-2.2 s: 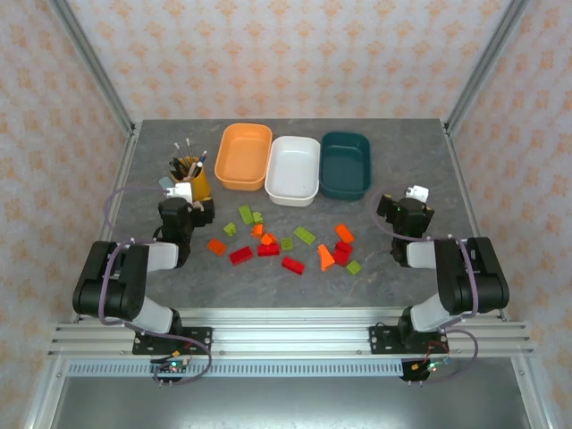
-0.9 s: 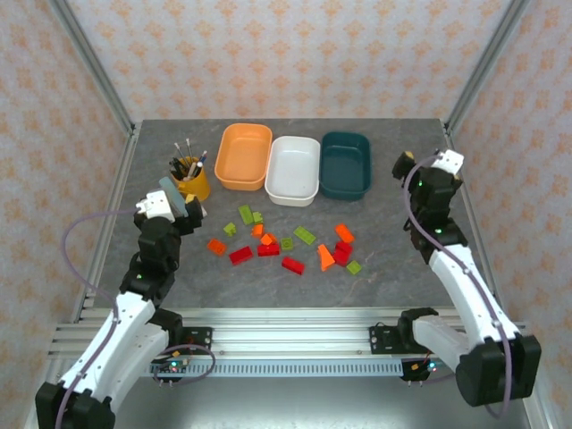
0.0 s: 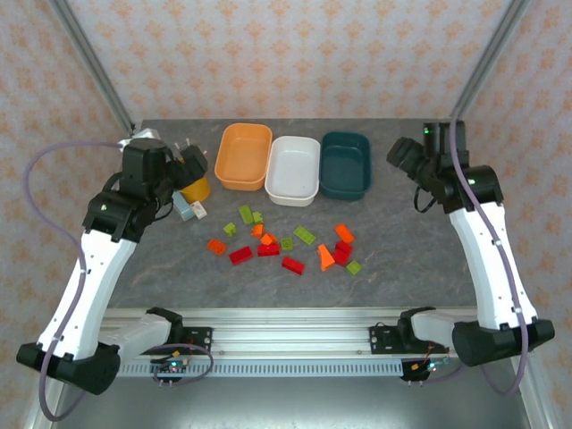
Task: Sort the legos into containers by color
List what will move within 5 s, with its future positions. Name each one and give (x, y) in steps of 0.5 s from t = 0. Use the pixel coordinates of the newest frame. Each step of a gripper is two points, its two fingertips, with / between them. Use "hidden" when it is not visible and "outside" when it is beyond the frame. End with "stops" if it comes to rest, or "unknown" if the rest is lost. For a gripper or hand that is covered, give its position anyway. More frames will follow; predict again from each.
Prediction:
orange rectangular lego brick: (344, 233) (344, 233) (344, 233) (345, 234) (344, 212) (343, 170) (347, 175) stops
robot's left gripper: (161, 174)/(195, 156) (220, 231)/(253, 227) (232, 228)/(263, 223) (231, 228)/(263, 223) (231, 228)/(262, 222) (256, 184)/(286, 174) (278, 165)/(307, 155) (273, 169)/(303, 159) (227, 223)/(258, 215) (234, 244)/(262, 255) (229, 244)/(253, 259)
robot's right gripper: (400, 152)/(427, 170) (355, 225)/(383, 227) (340, 234)/(363, 232) (338, 237)/(354, 235) (342, 234)/(351, 233) (340, 168)/(349, 169) (343, 176)/(354, 179) (339, 164)/(359, 168) (327, 187)/(350, 189) (322, 251)/(342, 247) (319, 250)/(340, 246)

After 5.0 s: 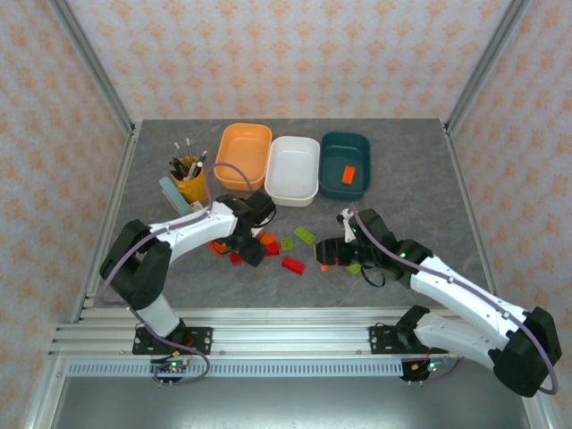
long red lego brick: (240, 256) (240, 256) (241, 246) (241, 194) (241, 166) (243, 170) stops
robot's left gripper: (230, 245)/(252, 260) (234, 251)/(249, 262) (237, 254)/(245, 259) (239, 175)/(249, 177) (234, 161)/(243, 161) (235, 169)/(247, 169) (233, 163)/(251, 162) (241, 183)/(264, 180) (239, 251)/(260, 250) (240, 249)/(261, 248) (244, 249)/(265, 248)
robot's right gripper: (319, 250)/(339, 246) (316, 249)/(336, 246) (316, 247)/(335, 244) (300, 179)/(322, 180) (294, 154)/(313, 162) (291, 160)/(311, 168) (303, 169)/(323, 175) (352, 246)/(375, 253) (347, 270)/(369, 278) (346, 267)/(365, 273) (352, 267)/(362, 271)

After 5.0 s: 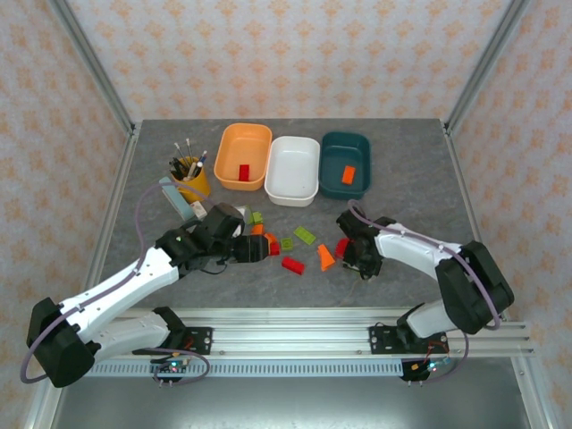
small green lego brick: (352, 265) hidden hidden (297, 186) stops
orange sloped lego brick: (325, 257) (325, 257) (325, 257) (325, 257) (325, 257) (325, 257) (325, 257) (324, 252) (324, 217) (337, 172) (337, 172)
robot's left gripper: (245, 249)/(266, 248) (256, 200)/(276, 191) (248, 163)/(264, 149) (249, 161)/(266, 146) (247, 177)/(265, 165) (238, 243)/(258, 236) (234, 251)/(254, 243) (233, 252)/(253, 244) (244, 228)/(264, 218) (275, 172)/(294, 162) (288, 164)/(307, 155)
robot's right gripper: (352, 267)/(362, 270) (328, 206)/(337, 209) (293, 183)/(302, 185) (289, 188)/(305, 191) (305, 175)/(322, 178) (317, 245)/(337, 243) (318, 254)/(333, 251) (321, 254)/(328, 252) (318, 208)/(323, 207) (340, 168)/(345, 169) (337, 167)/(342, 168)

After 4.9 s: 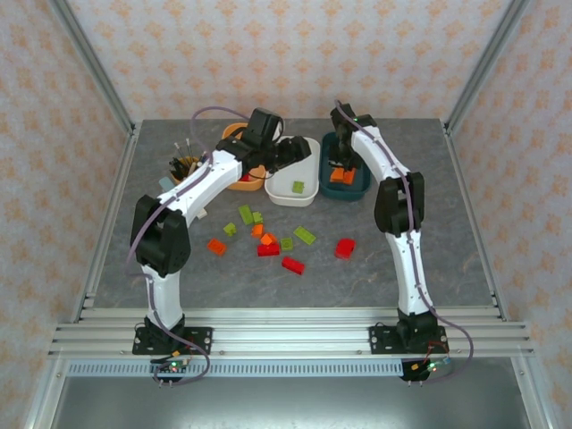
long red lego brick: (268, 249) (268, 249) (268, 249) (269, 249) (270, 248) (271, 248) (267, 219) hidden hidden (256, 158) (256, 157)
robot's left gripper: (288, 162)/(307, 152) (280, 174)/(300, 166) (251, 224)/(272, 225) (255, 238)/(270, 251) (257, 242)/(271, 256) (264, 251)/(270, 258) (263, 238)/(268, 243) (243, 163)/(250, 164) (248, 146)/(256, 145) (246, 159)/(259, 156) (232, 144)/(251, 137)
robot's right gripper: (338, 168)/(342, 169) (331, 169)/(344, 173) (314, 179)/(330, 181) (315, 250)/(331, 250) (314, 245)/(330, 245) (313, 243)/(328, 244) (309, 224)/(324, 226) (292, 160)/(307, 166) (286, 143)/(300, 151) (285, 152)/(300, 160) (308, 196)/(326, 195)

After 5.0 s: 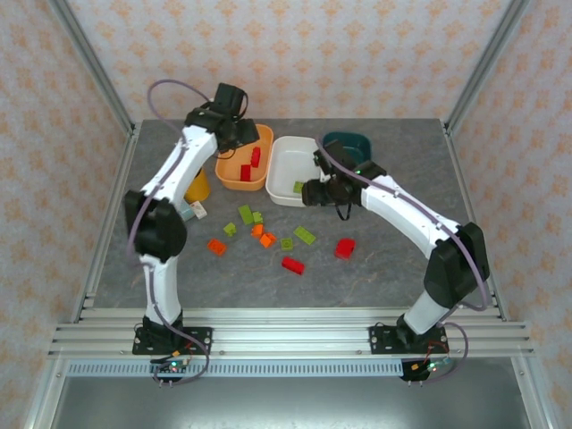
long green lego brick: (305, 235) (305, 235) (305, 235) (306, 235) (303, 226) (294, 168) (295, 172) stops
robot's left gripper: (232, 144)/(251, 136) (230, 220)/(251, 211) (217, 241)/(239, 229) (217, 241)/(239, 229) (219, 239)/(242, 226) (237, 199)/(259, 185) (240, 189)/(262, 175) (235, 193)/(258, 180) (210, 223)/(234, 217) (216, 227)/(236, 230) (222, 230)/(232, 232)
robot's right gripper: (308, 197)/(326, 196) (301, 237)/(317, 228) (302, 240)/(316, 232) (303, 239)/(311, 235) (302, 226)/(308, 223) (292, 169)/(298, 168) (292, 174)/(300, 175) (288, 162)/(303, 164) (289, 185)/(305, 185) (296, 229)/(312, 228) (296, 227)/(312, 227)

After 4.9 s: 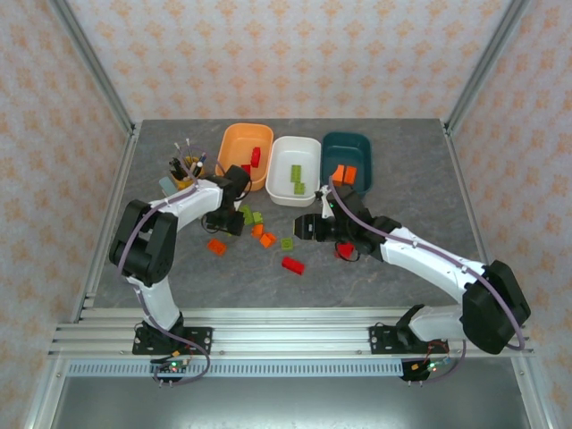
small green lego brick: (230, 229) (230, 229) hidden hidden hidden (285, 189) hidden hidden hidden hidden hidden
robot's left gripper: (220, 229)/(234, 232) (225, 228)/(232, 230) (260, 178)/(266, 179) (281, 180)/(287, 181) (277, 188)/(290, 188) (270, 168)/(290, 166) (204, 229)/(227, 219) (190, 247)/(211, 233) (189, 247)/(210, 233) (194, 249)/(215, 236) (235, 221)/(257, 211)
robot's right gripper: (296, 227)/(312, 227) (297, 227)/(312, 226) (303, 184)/(321, 186) (318, 166)/(335, 173) (321, 175)/(339, 182) (307, 194)/(326, 193) (267, 237)/(285, 225) (261, 243)/(279, 231) (265, 244)/(277, 236) (267, 242)/(277, 236) (287, 204)/(298, 201)

